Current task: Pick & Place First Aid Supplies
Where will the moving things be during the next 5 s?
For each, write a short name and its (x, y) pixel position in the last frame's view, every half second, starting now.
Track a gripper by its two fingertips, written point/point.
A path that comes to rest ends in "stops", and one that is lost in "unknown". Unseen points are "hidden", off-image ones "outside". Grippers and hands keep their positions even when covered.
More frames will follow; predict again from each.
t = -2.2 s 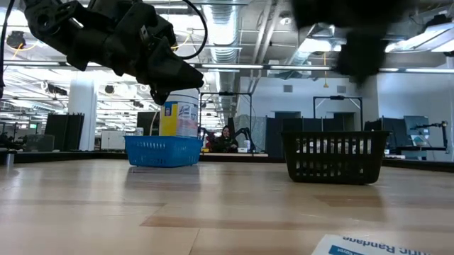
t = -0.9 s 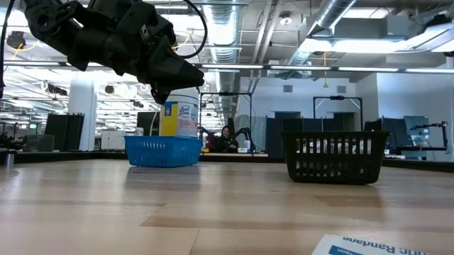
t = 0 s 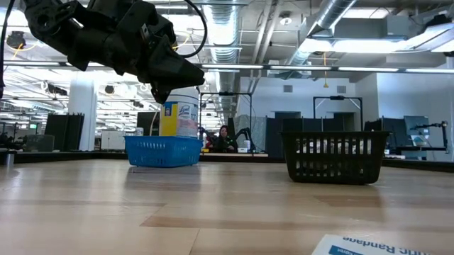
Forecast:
white and blue bandage packet: hidden hidden (278, 71) (244, 95) (218, 114) (210, 118) (208, 122) (172, 113) (170, 112) (165, 117) (161, 121)
blue plastic basket: (163, 151) (163, 151) (163, 151) (163, 151) (163, 151) (163, 151) (163, 151) (155, 147) (154, 146) (155, 149) (156, 151)
robot's left gripper: (204, 82)/(204, 77) (205, 80)/(204, 75) (205, 79)/(205, 73) (207, 75)/(206, 69) (207, 94)/(207, 89) (209, 101)/(209, 101) (209, 107)/(209, 107) (175, 105)/(175, 105) (173, 102)/(173, 102) (176, 97)/(176, 97) (164, 110)/(165, 110)
robot's right gripper: outside outside (305, 46)/(305, 47) (233, 115)/(234, 115) (218, 110)/(218, 110) (213, 121)/(214, 120) (209, 138)/(219, 135) (210, 151)/(220, 148) stops

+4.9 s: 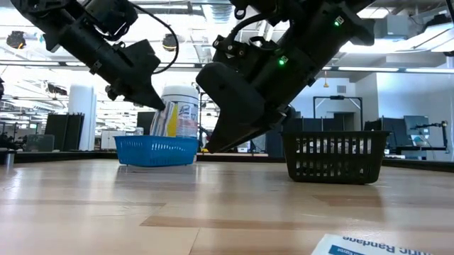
white and blue bandage packet: (161, 120) (161, 122) (176, 140) (183, 153) (190, 166) (193, 156) (197, 146) (193, 138) (177, 132) (168, 128) hidden
robot's left gripper: (165, 110)/(165, 110) (164, 111)/(167, 110) (175, 93)/(178, 90) (175, 98)/(176, 94) (199, 136)/(199, 135) (195, 168)/(196, 170) (195, 170)/(195, 170) (199, 105)/(199, 105) (172, 111)/(173, 111) (166, 122)/(169, 121) (170, 125)/(173, 122)
robot's right gripper: (211, 151)/(220, 149) (208, 149)/(218, 148) (172, 113)/(183, 118) (329, 120)/(321, 131) outside outside/(441, 115) outside/(441, 115) outside/(445, 115) outside outside outside

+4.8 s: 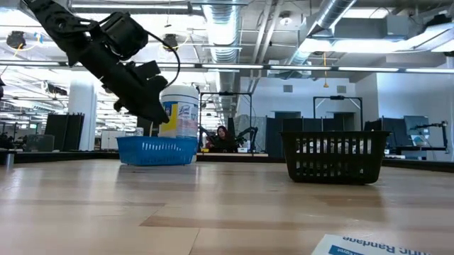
white and blue bandage packet: (369, 250) (367, 249) (362, 246) (360, 246) (351, 240) (345, 235) (345, 235) (346, 235) (367, 233) (375, 232) (374, 232)
robot's left gripper: (163, 124)/(168, 123) (172, 123)/(174, 119) (178, 116)/(179, 112) (177, 116)/(179, 113) (177, 117)/(179, 113) (174, 120)/(176, 117) (170, 124)/(171, 120) (177, 99)/(175, 93) (177, 100)/(176, 93) (176, 96)/(175, 88) (176, 98)/(174, 89)
robot's right gripper: outside outside outside outside (363, 65)/(363, 65) (322, 90)/(327, 90) (354, 100)/(359, 117) (376, 211)/(384, 211) (344, 196)/(344, 196) (310, 93)/(310, 93) (364, 186)/(344, 178)

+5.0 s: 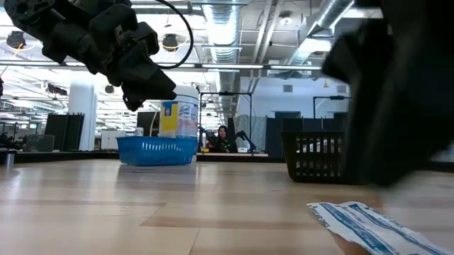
white and blue bandage packet: (375, 232) (367, 232) (292, 154) (216, 77) (201, 82) (186, 87) (174, 93) (169, 106) (169, 115) (171, 109) (172, 112)
robot's left gripper: (175, 98)/(174, 89) (175, 98)/(174, 90) (175, 98)/(174, 89) (172, 87)/(170, 76) (174, 114)/(173, 107) (173, 99)/(171, 89) (174, 108)/(173, 99) (174, 103)/(174, 103) (173, 120)/(173, 120) (164, 107)/(165, 107) (156, 122)/(159, 122)
robot's right gripper: (361, 170)/(343, 166) (364, 240)/(337, 215) (300, 185)/(299, 182) (216, 75)/(217, 74) (188, 84)/(189, 84) (193, 85)/(193, 85) (184, 81)/(184, 81) (178, 92)/(182, 92) (176, 104)/(185, 104) stops

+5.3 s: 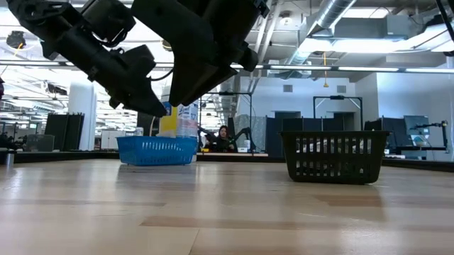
white and blue bandage packet: (172, 113) (171, 136) (176, 159) (178, 164) (179, 161) (182, 155) (185, 158) (187, 166) stops
blue plastic basket: (157, 151) (148, 149) (140, 150) (139, 150) (139, 150) (139, 150) (139, 150) (138, 150) (140, 150) (146, 148) (151, 147)
robot's left gripper: (164, 117)/(166, 116) (165, 138)/(168, 138) (167, 124)/(170, 123) (182, 126)/(184, 123) (185, 158)/(188, 160) (181, 166)/(183, 167) (185, 126)/(185, 126) (171, 108)/(172, 107) (186, 158)/(189, 157) (187, 165)/(189, 165) (186, 168)/(186, 168)
robot's right gripper: (175, 104)/(184, 103) (175, 105)/(184, 104) (183, 123)/(190, 121) (242, 40)/(245, 42) (321, 48)/(319, 54) (307, 46)/(307, 53) (307, 43)/(306, 51) (305, 43)/(305, 51) (296, 51)/(297, 57) stops

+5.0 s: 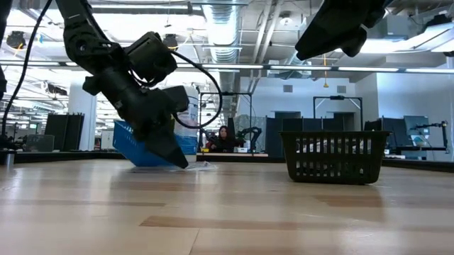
white and blue bandage packet: (190, 167) (191, 169) (191, 169) (195, 169) (193, 152) (172, 110) hidden hidden hidden hidden hidden
robot's left gripper: (186, 168)/(186, 168) (186, 134)/(186, 134) (181, 150)/(181, 149) (188, 172)/(189, 175) (184, 169)/(184, 169) (177, 109)/(177, 109) (144, 127)/(146, 127) (153, 98)/(155, 96) (141, 62)/(141, 57) (132, 62)/(131, 58) (133, 85)/(133, 84)
robot's right gripper: (297, 50)/(298, 57) (297, 50)/(298, 57) (296, 49)/(297, 56) (297, 49)/(297, 56) (297, 50)/(298, 57) (297, 50)/(298, 57) (297, 51)/(298, 57) (297, 51)/(297, 57) (296, 55)/(295, 60) (298, 56)/(299, 60) (320, 55)/(321, 60)

